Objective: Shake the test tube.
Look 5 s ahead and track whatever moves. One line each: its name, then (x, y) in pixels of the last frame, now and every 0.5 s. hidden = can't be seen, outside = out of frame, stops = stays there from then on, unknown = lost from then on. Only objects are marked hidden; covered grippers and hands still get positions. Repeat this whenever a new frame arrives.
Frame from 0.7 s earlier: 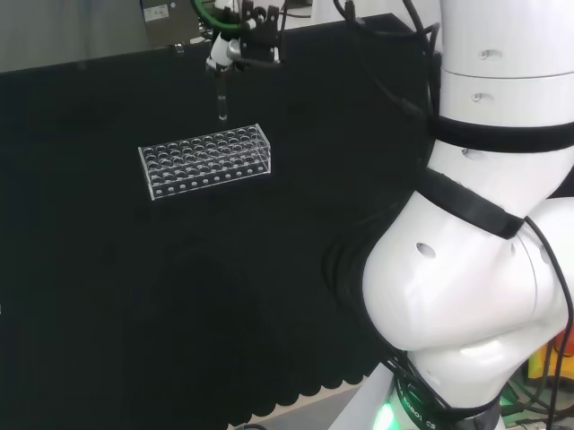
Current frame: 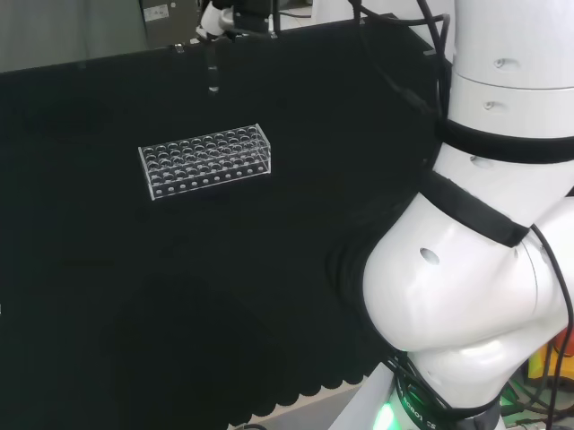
clear glass test tube: (212, 62) (188, 56) (185, 52) (266, 50) (320, 49) (265, 56) (211, 64) (183, 69) (261, 61) (309, 50) (260, 58)
robot's hand: (218, 38) (170, 28) (185, 28) (272, 28) (336, 27) (285, 33) (191, 42) (180, 45) (268, 38) (317, 27) (258, 36)

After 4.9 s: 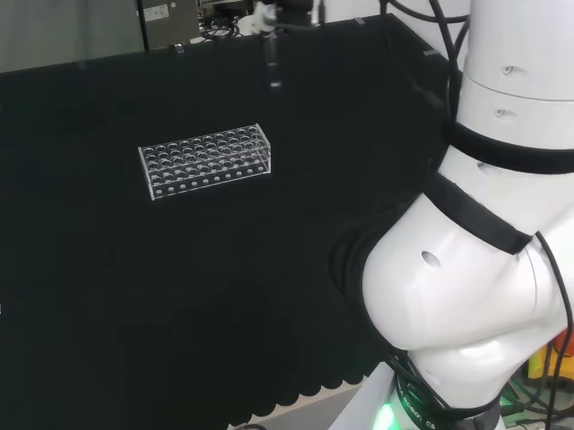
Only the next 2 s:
clear glass test tube: (272, 56) (215, 63) (201, 65) (253, 57) (287, 51)
robot's hand: (273, 34) (200, 42) (199, 41) (259, 35) (292, 31)

